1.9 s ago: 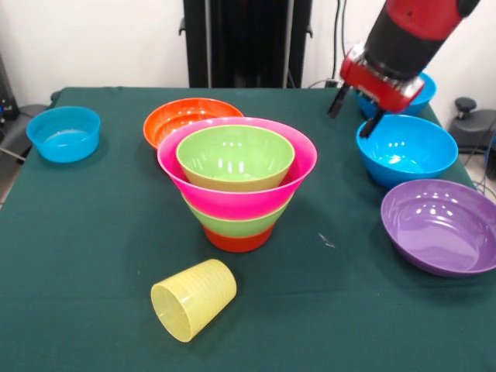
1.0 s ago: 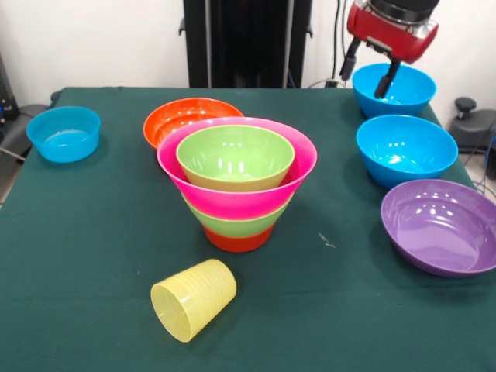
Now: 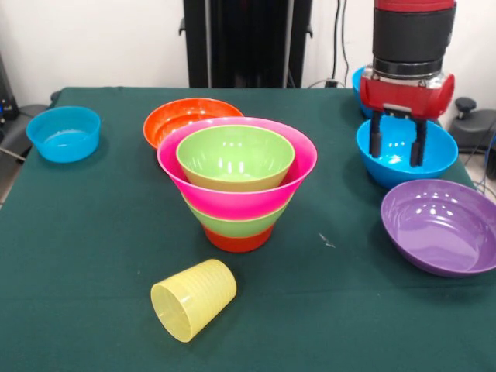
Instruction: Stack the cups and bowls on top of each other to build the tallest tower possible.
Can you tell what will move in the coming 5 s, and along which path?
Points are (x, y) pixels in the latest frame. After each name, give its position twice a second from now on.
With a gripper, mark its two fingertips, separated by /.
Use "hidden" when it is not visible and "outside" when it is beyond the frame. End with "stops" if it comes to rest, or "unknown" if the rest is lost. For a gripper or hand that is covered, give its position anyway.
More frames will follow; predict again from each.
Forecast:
purple bowl: (444, 228) (444, 228) (444, 228) (444, 228) (444, 228) (444, 228) (444, 228) (444, 228) (444, 228) (444, 228) (433, 222)
gripper: (410, 167)/(380, 159) (441, 159)/(410, 153) (465, 144)/(433, 139) (446, 147)/(415, 141) (422, 147)/(393, 140) (405, 140)/(376, 131) (399, 152)/(370, 142) (400, 177)/(371, 166) (396, 193)/(368, 182) (389, 199)/(363, 188) (381, 207)/(356, 195)

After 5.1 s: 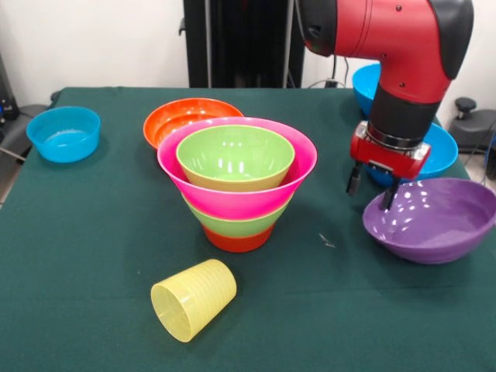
purple bowl: (430, 220) (415, 211) (435, 227) (441, 229) stops
gripper: (381, 209)/(356, 198) (377, 213)/(352, 202) (381, 214)/(356, 202) (404, 205)/(376, 195) (417, 200)/(387, 190) (423, 198)/(393, 189) (425, 196)/(395, 187) (437, 190)/(407, 181) (422, 187)/(393, 178) (398, 187)/(370, 177) (381, 180)/(355, 170)

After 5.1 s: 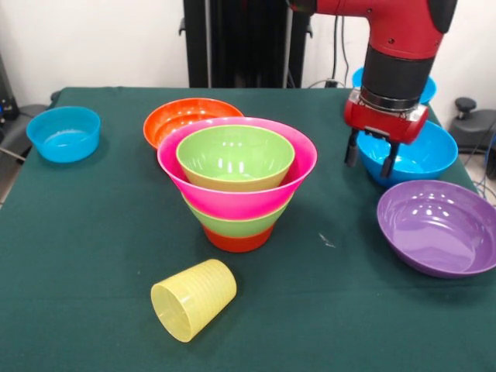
gripper: (381, 179)/(354, 169) (371, 176)/(346, 167) (372, 181)/(347, 172) (377, 175)/(352, 166) (380, 176)/(355, 166) (388, 176)/(362, 166) (398, 173)/(372, 163) (398, 174)/(372, 164) (398, 191)/(371, 181) (396, 202)/(370, 192) (396, 208)/(370, 198)

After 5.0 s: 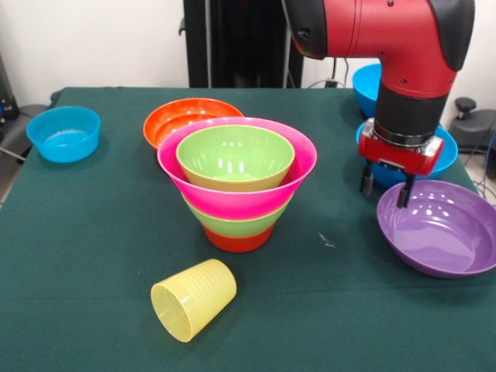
purple bowl: (441, 229) (445, 230) (447, 231) (448, 231) (448, 231) (450, 231) (451, 230) (453, 230) (452, 220) (431, 202) (402, 187)
gripper: (396, 208)/(370, 198) (411, 216)/(383, 207) (416, 218)/(388, 210) (413, 219)/(386, 210) (406, 223)/(380, 214) (408, 226)/(382, 217) (402, 222)/(397, 220) (402, 221)/(397, 220) (402, 210)/(401, 210) (383, 182)/(383, 182) (355, 165)/(355, 165)

